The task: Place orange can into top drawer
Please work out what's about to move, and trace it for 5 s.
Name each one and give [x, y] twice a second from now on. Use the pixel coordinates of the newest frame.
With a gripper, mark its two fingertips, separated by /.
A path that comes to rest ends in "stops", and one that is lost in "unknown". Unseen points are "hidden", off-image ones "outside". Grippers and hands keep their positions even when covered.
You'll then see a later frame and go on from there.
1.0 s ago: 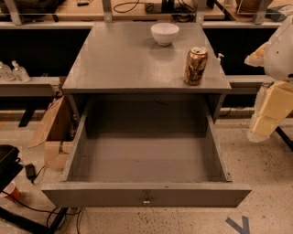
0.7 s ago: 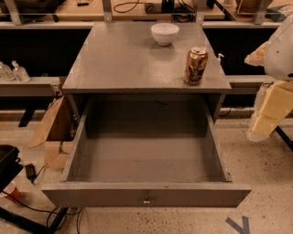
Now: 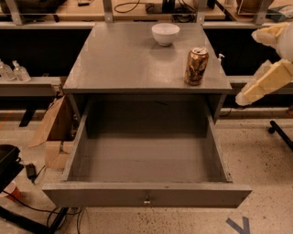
orange can: [195, 66] [195, 66] [195, 66] [195, 66] [195, 66] [195, 66] [195, 66] [195, 66] [195, 66] [193, 67] [190, 64]
robot gripper: [239, 101]/[254, 35] [240, 84]/[268, 22] [230, 74]/[265, 16] [220, 69]/[256, 22] [210, 65]/[248, 28] [198, 64]/[235, 31] [194, 67]/[226, 33] [191, 69]/[219, 38] [189, 71]/[213, 46] [186, 66]/[200, 49] [182, 64]/[193, 48]

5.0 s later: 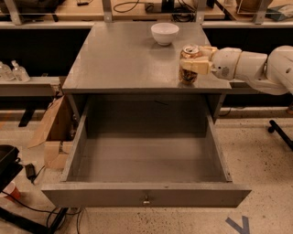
orange can: [190, 64] [186, 72] [179, 93] [167, 116] [162, 124] [140, 128] [124, 132] [121, 134] [120, 134] [120, 133] [121, 137]
robot gripper: [182, 64]/[193, 48] [177, 72]/[189, 54] [169, 94]/[183, 73] [157, 119]/[169, 98] [153, 128]/[164, 106] [132, 131]/[142, 112] [116, 135]/[125, 118] [113, 137]/[122, 120] [112, 137]/[122, 120] [111, 138]/[124, 116] [109, 149]/[130, 111]

